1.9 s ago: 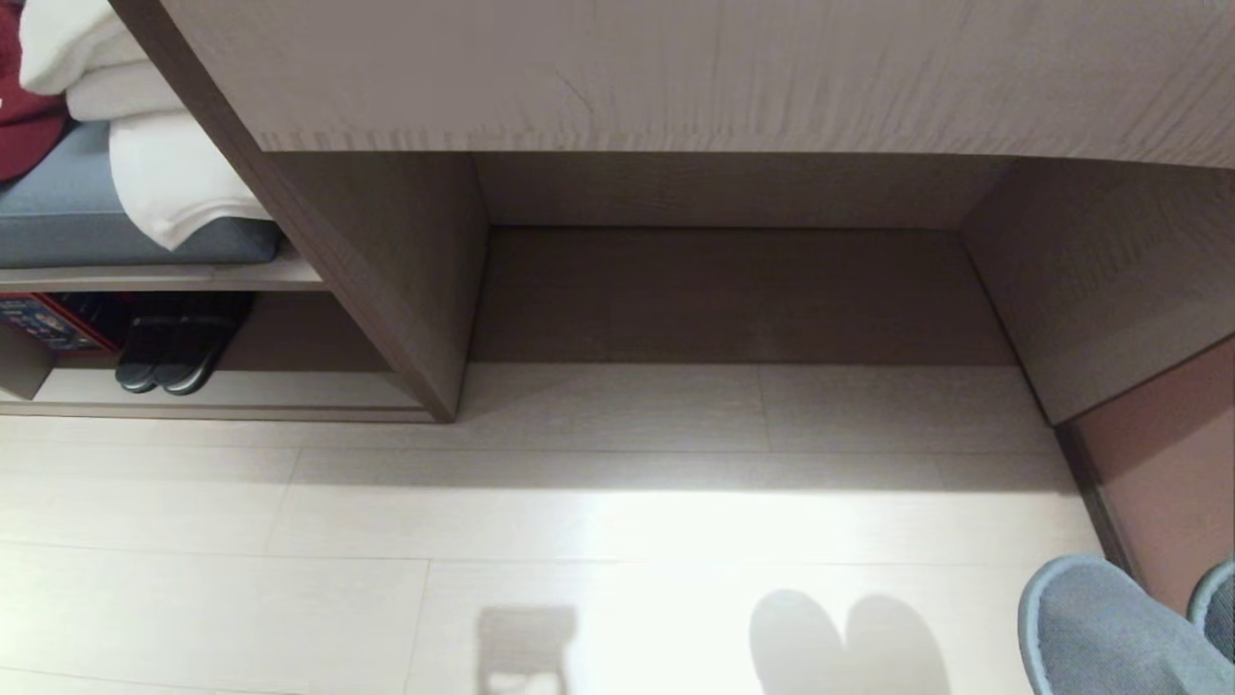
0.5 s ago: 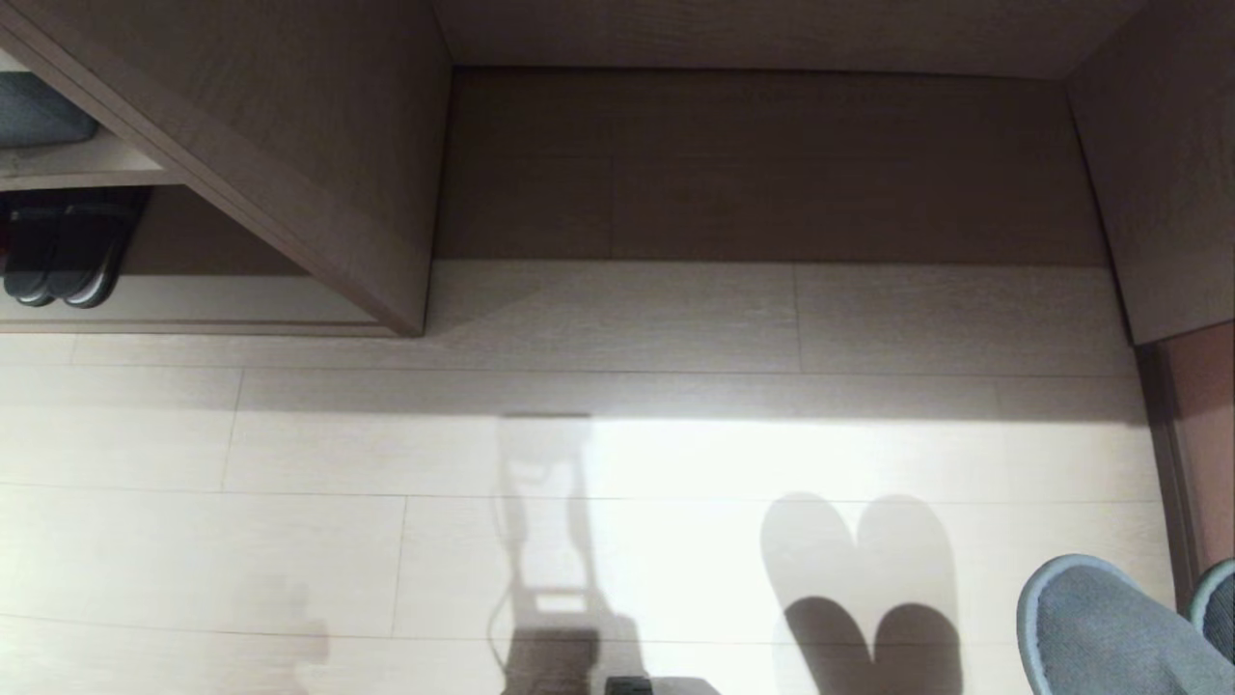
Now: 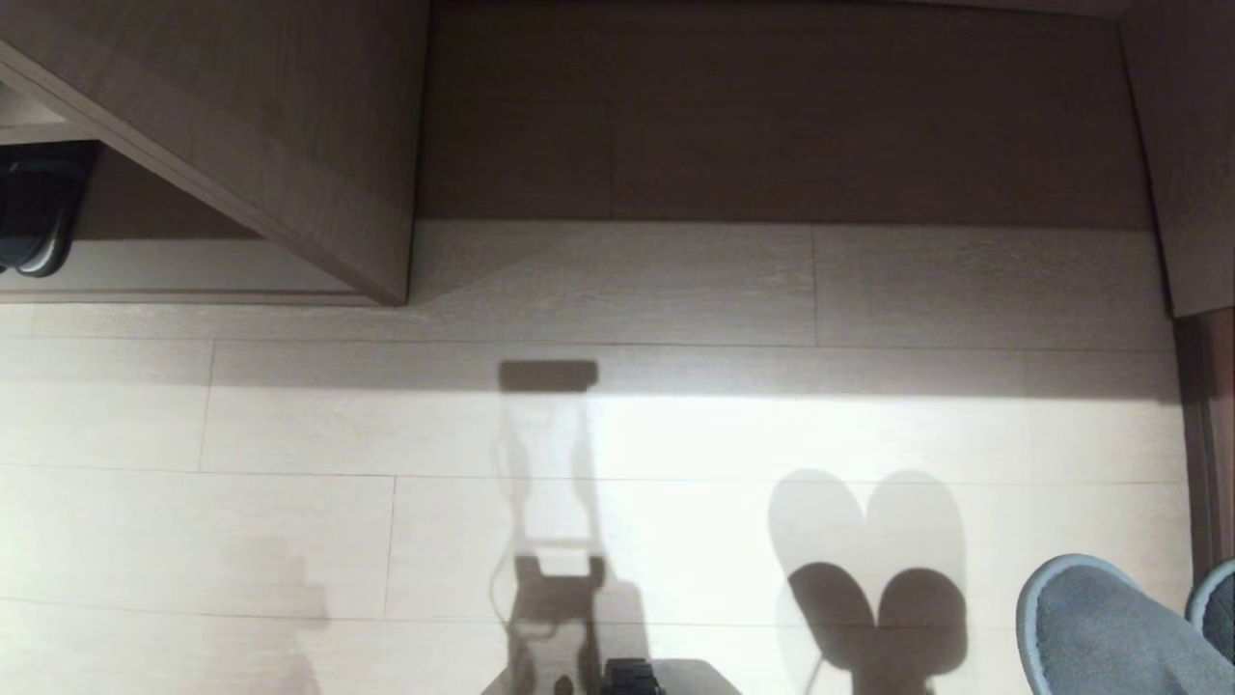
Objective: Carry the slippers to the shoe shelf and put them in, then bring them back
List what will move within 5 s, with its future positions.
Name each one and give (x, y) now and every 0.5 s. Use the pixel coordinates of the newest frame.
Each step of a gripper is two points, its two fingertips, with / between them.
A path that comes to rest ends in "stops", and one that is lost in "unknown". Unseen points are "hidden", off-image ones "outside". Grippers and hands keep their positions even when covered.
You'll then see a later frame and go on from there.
left gray slipper: (1123, 645) (1123, 645) (1123, 645) (1123, 645) (1129, 640) (1155, 567) (1103, 356) (1031, 256) (970, 265) (910, 273) (882, 278)
right gray slipper: (1220, 612) (1220, 612) (1220, 612) (1220, 612) (1222, 602) (1227, 470) (1203, 278) (1151, 222) (1089, 257) (1026, 291) (1005, 303)
robot's right gripper: outside outside outside outside outside outside (1153, 303)/(1158, 302) (1035, 199)/(1039, 199) (989, 245)/(993, 246) (943, 279)/(973, 282) (915, 286)/(985, 291)

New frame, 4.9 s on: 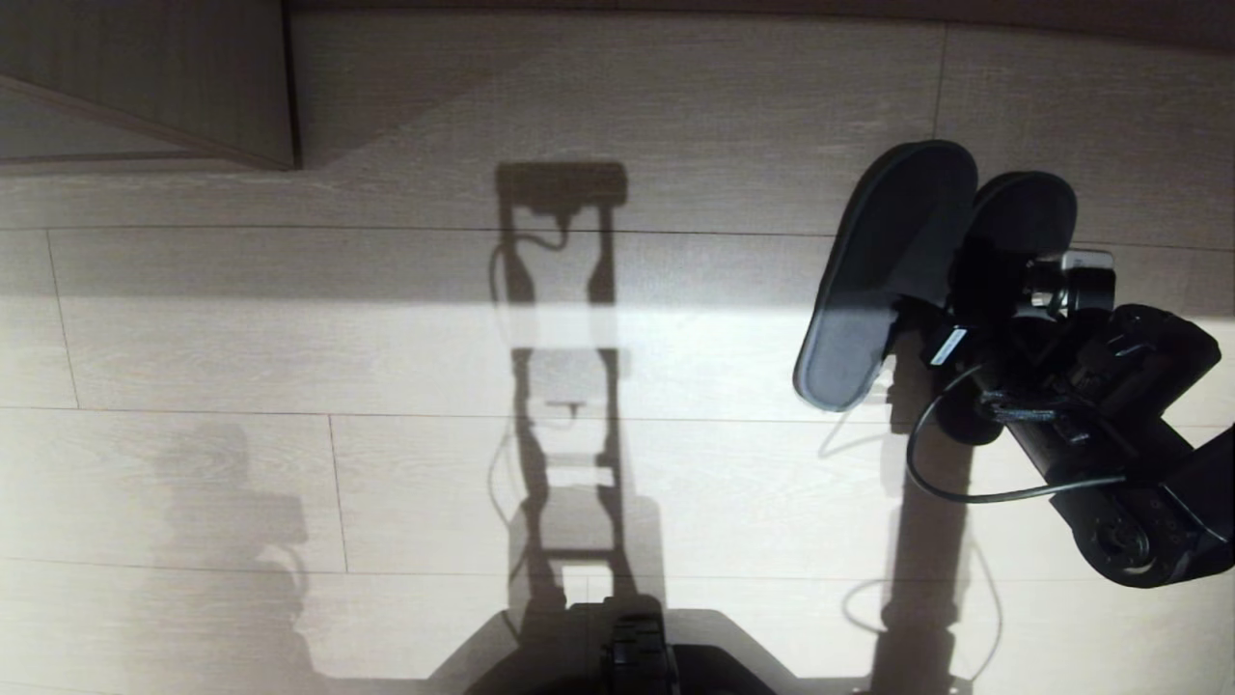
left gray slipper: (884, 274) (881, 291) (886, 319) (880, 334) (882, 330) (882, 330) (882, 330) (883, 329) (888, 324) (903, 288) (905, 288)
robot's right gripper: (917, 288)/(979, 292) (919, 293)/(1004, 299) (924, 320)/(1019, 326) (915, 336)/(1007, 342) (904, 354)/(993, 357) (927, 395)/(997, 390) (916, 440)/(919, 439) (887, 384)/(889, 384) (889, 318)/(891, 318) (908, 276)/(911, 276) (918, 282)/(920, 283)

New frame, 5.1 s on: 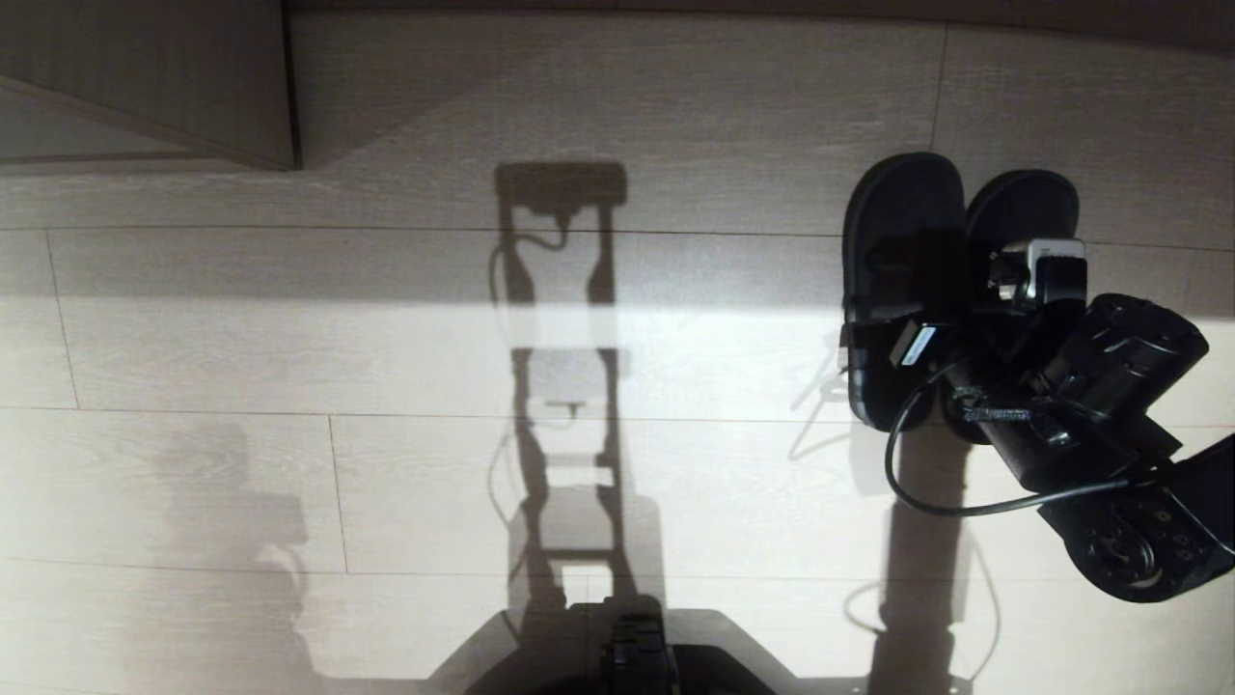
left gray slipper: (905, 288) (905, 288) (905, 288) (905, 288) (905, 288) (902, 290) (880, 308) (851, 338) (830, 366) (809, 394) (792, 422)
right gray slipper: (1009, 301) (1009, 301) (1009, 301) (1009, 301) (1009, 301) (1006, 303) (978, 320) (940, 348) (911, 375) (882, 402) (859, 429)
robot's right gripper: (921, 286)/(924, 286) (944, 332)/(947, 332) (1052, 352)/(1055, 352) outside outside outside stops

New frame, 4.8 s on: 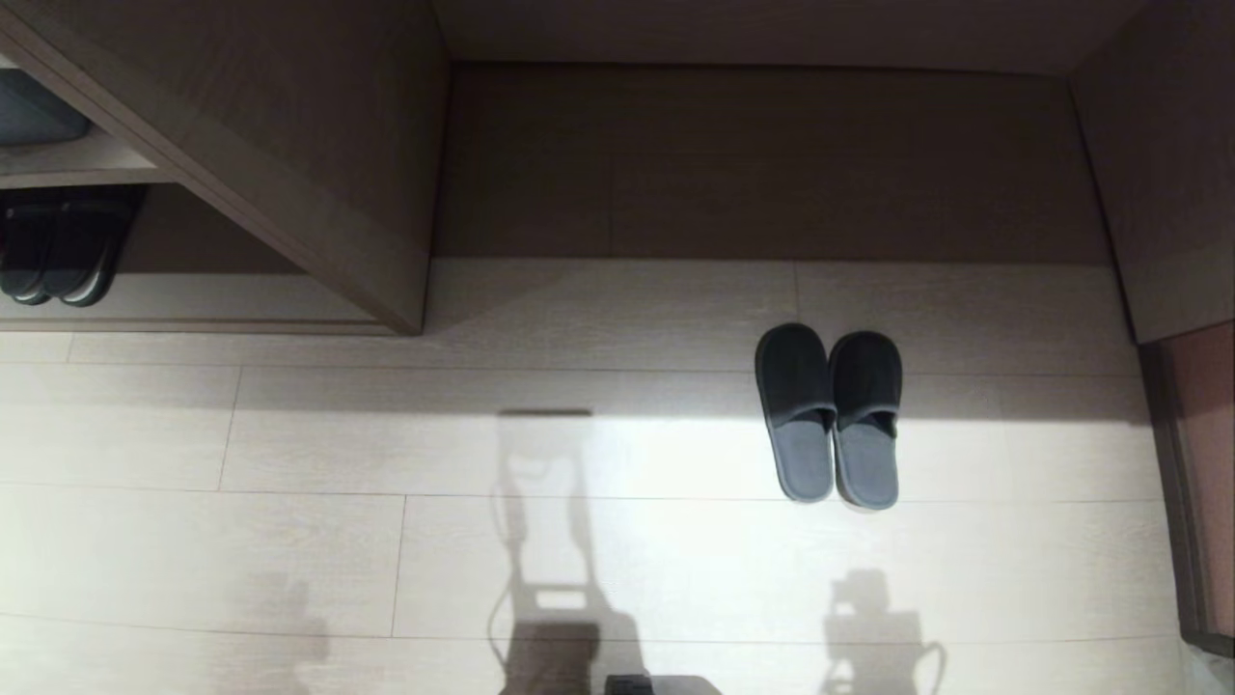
left gray slipper: (797, 411) (784, 437) (774, 463) (766, 490) (762, 518) (757, 545) (754, 574) (752, 599) (751, 614) (761, 614) (803, 612)
right gray slipper: (866, 419) (849, 445) (836, 470) (825, 495) (818, 522) (812, 550) (808, 579) (806, 603) (805, 618) (814, 618) (856, 614)

